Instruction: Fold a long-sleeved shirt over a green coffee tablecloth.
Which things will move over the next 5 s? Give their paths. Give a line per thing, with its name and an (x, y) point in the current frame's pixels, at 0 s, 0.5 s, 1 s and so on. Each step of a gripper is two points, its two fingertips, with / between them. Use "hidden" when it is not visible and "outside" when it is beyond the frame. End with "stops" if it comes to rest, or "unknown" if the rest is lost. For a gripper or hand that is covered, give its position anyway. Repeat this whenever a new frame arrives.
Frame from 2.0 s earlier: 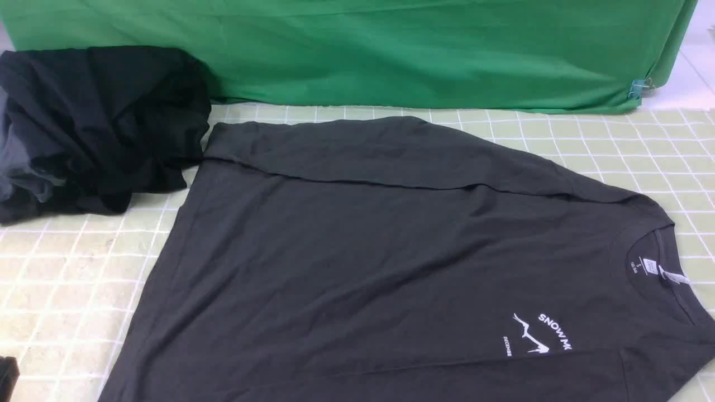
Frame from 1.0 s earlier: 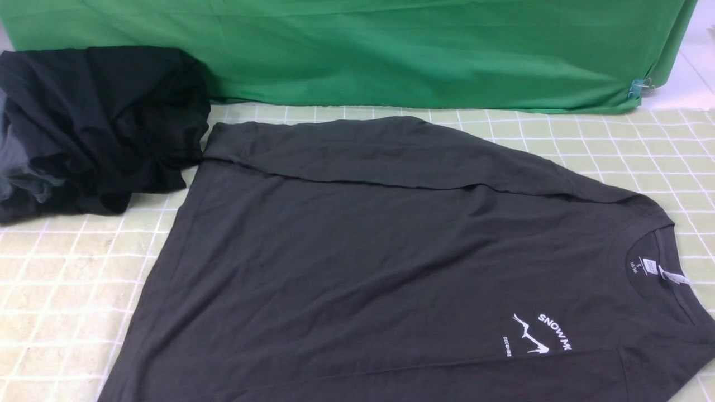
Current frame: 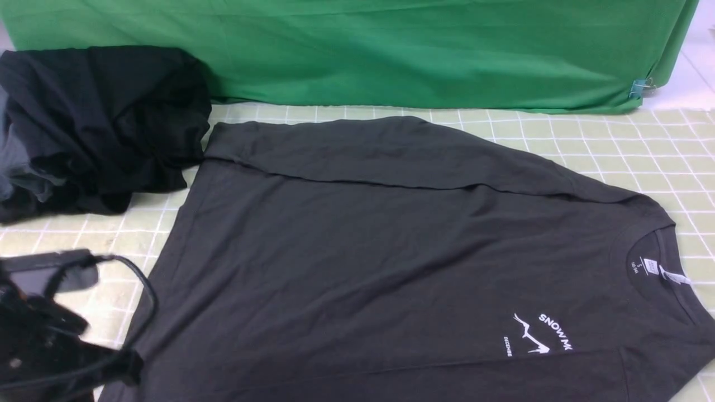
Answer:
robot's left gripper: outside outside outside outside (103, 244)/(105, 244) (170, 172)/(171, 172) (203, 179)/(203, 179) (202, 167)/(203, 167) (206, 172)/(207, 172) (203, 187)/(204, 187) (194, 184)/(195, 184)
robot's right gripper: outside outside (714, 252)/outside (714, 252)/outside (714, 252)/outside (702, 314)/(702, 314) outside/(541, 387) outside/(469, 386) outside outside outside

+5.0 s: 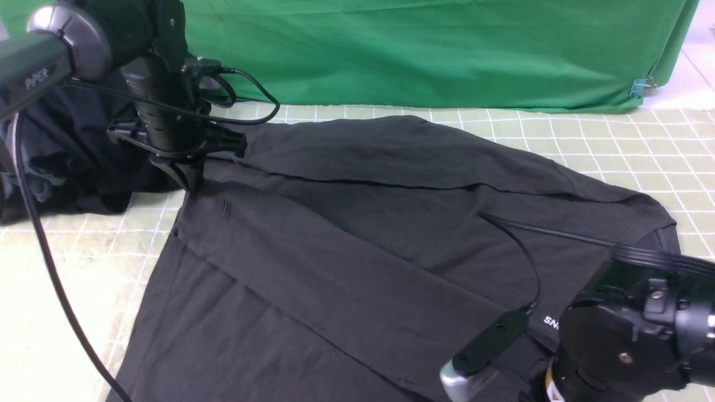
robot's left gripper: (194, 184)/(195, 184) (179, 170)/(199, 174) (191, 156)/(224, 153) (204, 160)/(231, 157) (213, 148)/(235, 145) (223, 144)/(224, 143) (215, 124)/(216, 123) (189, 151)/(191, 151) (165, 241)/(167, 241) (159, 301)/(161, 301) (149, 316)/(176, 316)
robot's right gripper: outside outside/(566, 401) (538, 343)/(577, 316) (538, 320)/(578, 293) (537, 317)/(576, 291) (537, 317)/(577, 291) (583, 266)/(613, 251) (658, 212)/(658, 212) (651, 212)/(657, 211) (651, 218)/(660, 216) (649, 218)/(661, 215)

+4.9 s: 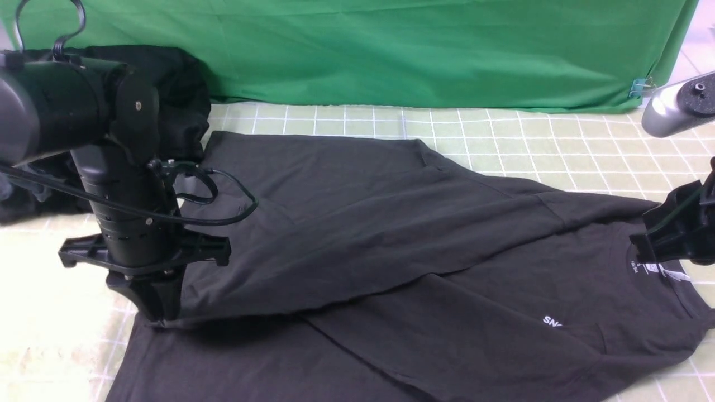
dark grey long-sleeved shirt: (384, 283) (384, 283) (384, 283) (383, 283) (377, 285) (378, 282) (383, 264) (387, 248) (390, 227) stops
robot's left gripper: (158, 312)/(173, 312) (98, 377)/(152, 375) outside outside outside outside (42, 361)/(45, 361) (123, 161)/(125, 160) (167, 145)/(169, 145) (122, 122)/(151, 120) (232, 134)/(234, 133)
robot's right gripper: (649, 217)/(661, 215) (648, 219)/(663, 216) (648, 219)/(663, 215) (616, 265)/(630, 257) outside outside (499, 397)/(501, 393) (480, 191)/(482, 189) (443, 164)/(446, 163) (435, 140)/(461, 126) (489, 113)/(490, 112)

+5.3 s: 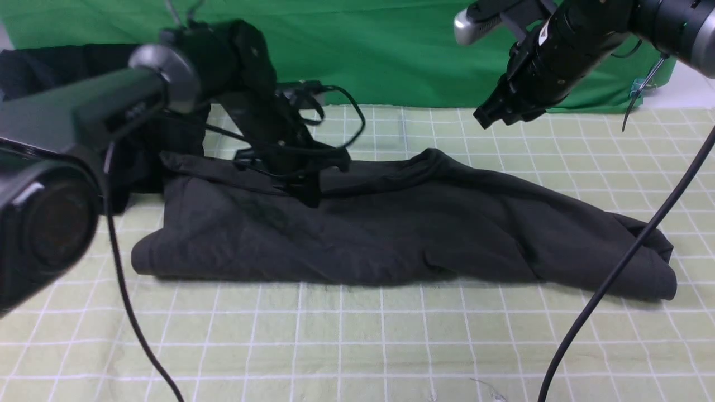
robot's left gripper: (318, 201)/(319, 201) (338, 179)/(338, 179) (289, 138)/(290, 138) (266, 174)/(266, 174) (225, 133)/(226, 133) (260, 227)/(261, 227) (249, 244)/(249, 244) (248, 245)/(249, 245) (234, 207)/(234, 207) (251, 253)/(252, 253) (237, 265)/(237, 265)
robot's right gripper: (498, 114)/(499, 113) (499, 115)/(500, 114) (528, 159)/(530, 158) (580, 123)/(581, 123) (625, 155)/(630, 153) (625, 223)/(658, 224) (611, 250)/(619, 250) (639, 198)/(642, 197) (679, 162)/outside (646, 245)/(688, 249) (672, 267)/(675, 268)

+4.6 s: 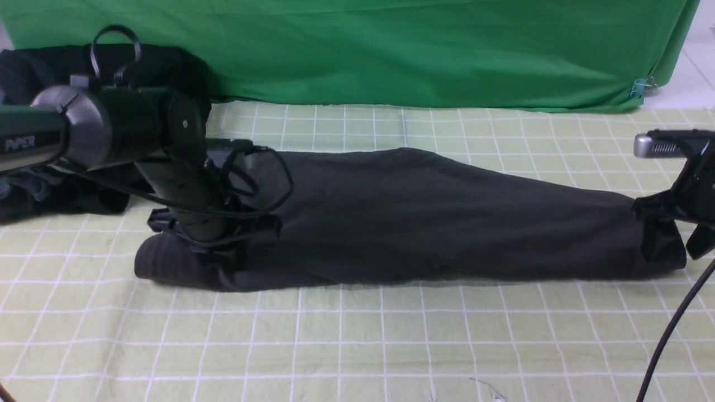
dark grey long-sleeved shirt: (391, 221) (393, 223) (393, 224) (394, 226) (395, 227) (374, 227) (353, 227) (332, 228) stops
robot's left gripper: (242, 261)/(243, 261) (237, 265)/(237, 265) (219, 222)/(219, 222) (201, 262)/(201, 262) (178, 233)/(178, 233) (106, 171)/(107, 171) (77, 171)/(77, 170) (96, 166)/(97, 166) (124, 164)/(124, 164) (238, 223)/(238, 223) (195, 269)/(195, 269)
robot's right gripper: (643, 253)/(684, 257) (677, 270)/(682, 270) (659, 228)/(711, 237) (634, 244)/(682, 254) (658, 257)/(661, 257) (682, 153)/(684, 154) (398, 101)/(400, 102) (237, 172)/(243, 173) (285, 119)/(308, 120) (423, 196)/(424, 196) (422, 212)/(422, 212)

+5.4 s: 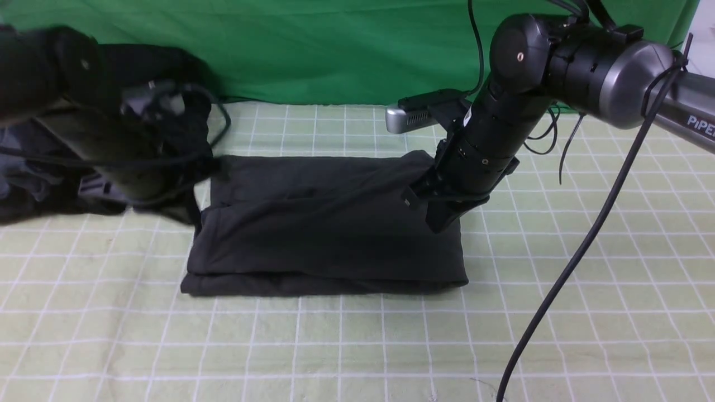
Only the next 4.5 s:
dark grey long-sleeved shirt: (332, 227) (331, 227) (330, 227) (330, 227) (329, 226) (319, 225) stops
robot's left gripper: (193, 223)/(194, 223) (274, 217)/(275, 217) (230, 198)/(230, 198) (209, 199)/(235, 201) (228, 212)/(231, 212) (192, 183)/(195, 183) (162, 178)/(187, 179) (160, 218)/(166, 218) (167, 230)/(205, 227) (193, 248)/(199, 248)
robot's right gripper: (421, 222)/(422, 222) (419, 217)/(419, 217) (418, 217)/(419, 216) (418, 215)/(418, 215) (417, 214)/(418, 214) (414, 208)/(416, 208) (417, 215)/(418, 215) (424, 233)/(427, 232) (422, 230)/(425, 229) (424, 250)/(437, 246)

